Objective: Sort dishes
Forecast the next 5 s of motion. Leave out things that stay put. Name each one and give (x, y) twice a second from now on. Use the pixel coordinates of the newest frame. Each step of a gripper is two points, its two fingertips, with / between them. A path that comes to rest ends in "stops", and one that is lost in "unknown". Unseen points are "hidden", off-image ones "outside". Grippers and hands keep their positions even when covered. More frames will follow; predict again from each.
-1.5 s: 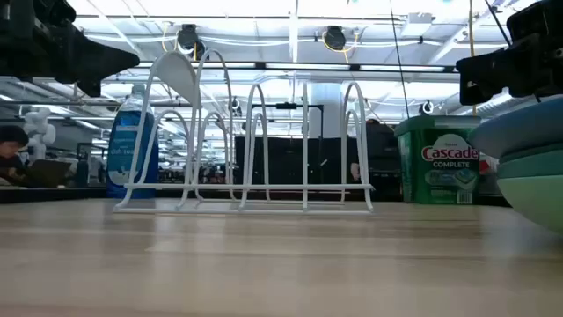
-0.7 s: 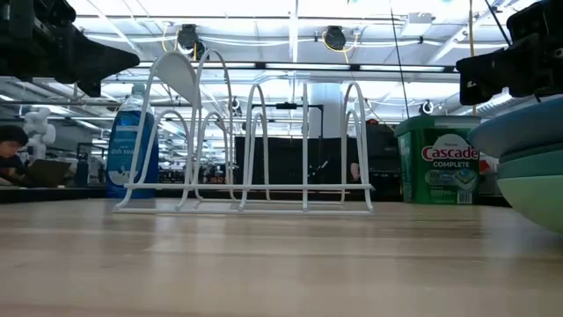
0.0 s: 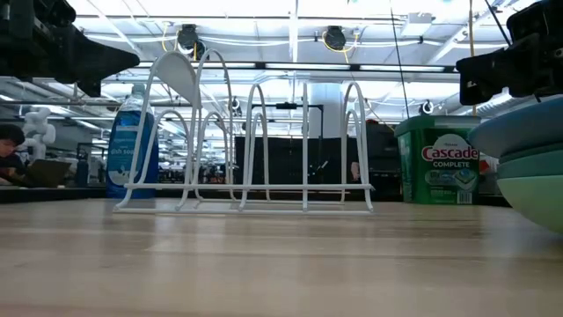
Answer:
blue plate: (530, 129) (530, 129) (530, 129) (530, 129) (530, 129) (527, 124) (515, 128) (503, 131) (492, 114) (480, 87) (467, 60)
robot's left gripper: (139, 60)/(139, 60) (139, 60)/(139, 60) (139, 60)/(139, 60) (140, 57)/(140, 57) (139, 47)/(139, 47) (139, 50)/(139, 50) stops
robot's right gripper: (458, 64)/(457, 65) outside outside (545, 60)/(542, 62) outside/(535, 148) outside/(516, 186) (514, 189)/(494, 194) (500, 184)/(498, 185) (459, 139)/(459, 139) (413, 62)/(413, 62) (398, 26)/(398, 27)

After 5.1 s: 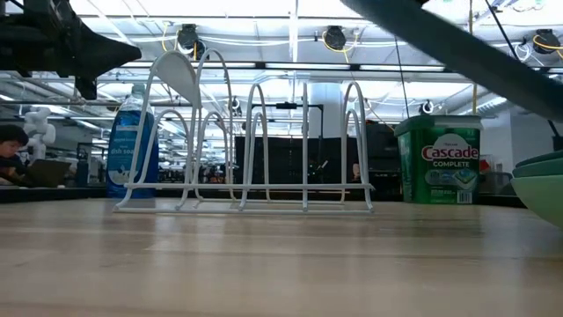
blue plate: (472, 55) hidden hidden (340, 5) (312, 17) (308, 38) (311, 59) (317, 94) (332, 120) (345, 121) (345, 121)
robot's right gripper: (395, 17)/(395, 17) outside outside outside outside (289, 17)/(289, 17) (293, 31)/(293, 31) (304, 45)/(300, 46) (307, 43)/(297, 45) outside outside

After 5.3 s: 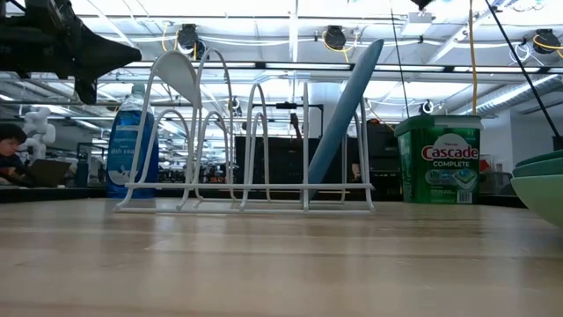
blue plate: (345, 121) (345, 121) (345, 121) (345, 121) (345, 121) (345, 121) (345, 121) (345, 121) (340, 113) (314, 72) (288, 31)
dark green plate: (547, 161) (547, 161) (547, 161) (547, 153) (547, 130) (541, 109) (539, 124) (536, 140) (534, 152) stops
teal plate: (546, 173) (546, 173) (546, 173) (546, 168) (546, 145) (540, 127) (537, 143) (535, 159) (533, 172) stops
light green plate: (546, 197) (546, 197) (546, 197) (546, 193) (545, 171) (539, 155) (537, 171) (535, 188) (533, 201) stops
white wire dish rack: (244, 144) (244, 144) (244, 144) (244, 144) (244, 144) (244, 144) (244, 144) (244, 144) (242, 144) (232, 144) (222, 144)
robot's right gripper: outside/(421, 10) (561, 116)/(519, 133) outside/(534, 166) outside/(561, 211) outside/(551, 173) (556, 154)/(544, 157) (554, 146)/(514, 156) (414, 36)/(397, 35) (373, 59)/(356, 46) (364, 40)/(363, 38) outside

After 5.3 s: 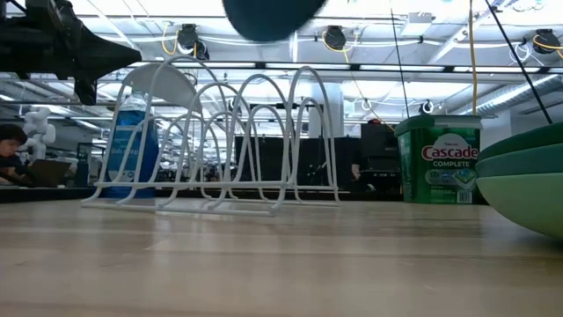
blue plate: (273, 7) hidden (201, 6) (199, 17) (191, 50) (188, 98) (188, 123) stops
white wire dish rack: (216, 144) (216, 144) (216, 144) (217, 144) (223, 144) (229, 144) stops
robot's left gripper: (140, 56)/(140, 56) (140, 53)/(140, 53) (138, 42)/(138, 42) outside outside (127, 3)/(127, 3) (128, 6)/(128, 6) (129, 8)/(129, 8) (130, 13)/(130, 13) (132, 17)/(132, 17) (134, 22)/(134, 22)
robot's right gripper: outside outside outside outside outside (222, 45)/(220, 44) (224, 48)/(214, 36) outside outside (493, 100)/(461, 109) (556, 181)/(518, 186)

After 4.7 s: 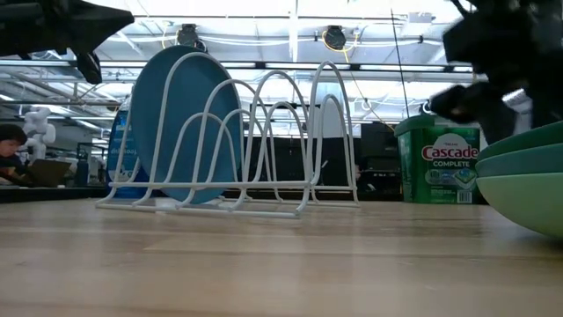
dark green plate: (534, 152) (531, 155) (533, 149) (529, 115) (532, 118) (531, 126) (522, 151) (516, 166) (516, 166) (515, 164) (513, 158)
teal plate: (533, 172) (530, 173) (531, 166) (527, 129) (530, 132) (529, 140) (521, 166) (515, 180) (515, 180) (514, 179) (512, 172)
light green plate: (533, 201) (530, 202) (531, 192) (527, 153) (530, 154) (529, 159) (521, 186) (515, 202) (515, 202) (514, 200) (511, 191)
robot's left gripper: (132, 17)/(132, 17) (134, 23)/(134, 23) (137, 32)/(137, 32) stops
robot's right gripper: (533, 153)/(499, 160) (546, 195)/(516, 197) (524, 185)/(517, 185) (497, 133)/(491, 134) (499, 139)/(494, 139) (497, 139)/(493, 139) (493, 140)/(482, 140) (490, 146)/(482, 146) (477, 180)/(459, 178) (470, 180)/(465, 180) (471, 180)/(464, 180)

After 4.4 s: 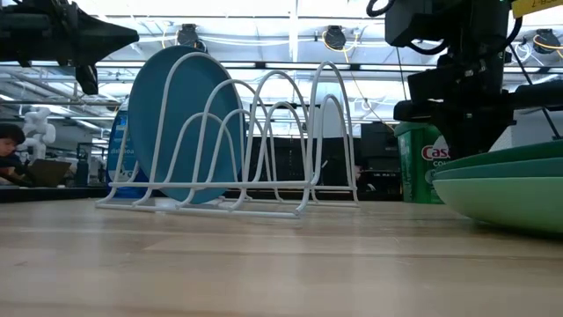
dark green plate: (515, 166) (513, 160) (511, 154) (508, 148) (504, 148) (496, 146) (463, 129) (402, 94) (404, 80) (433, 121) (438, 150)
teal plate: (515, 180) (512, 173) (510, 166) (508, 159) (505, 174) (505, 184) (507, 185) (507, 186) (509, 185) (518, 184) (522, 183)
light green plate: (515, 202) (512, 193) (509, 183) (507, 174) (505, 191) (505, 202) (507, 202) (507, 202) (509, 202) (518, 202) (522, 202)
robot's right gripper: (465, 179)/(464, 179) (474, 181)/(463, 180) (464, 178)/(464, 178) (443, 136)/(443, 136) (452, 119)/(452, 119) (443, 132)/(442, 132) (400, 87)/(400, 87) (372, 17)/(372, 17) outside outside (487, 80)/(459, 90)

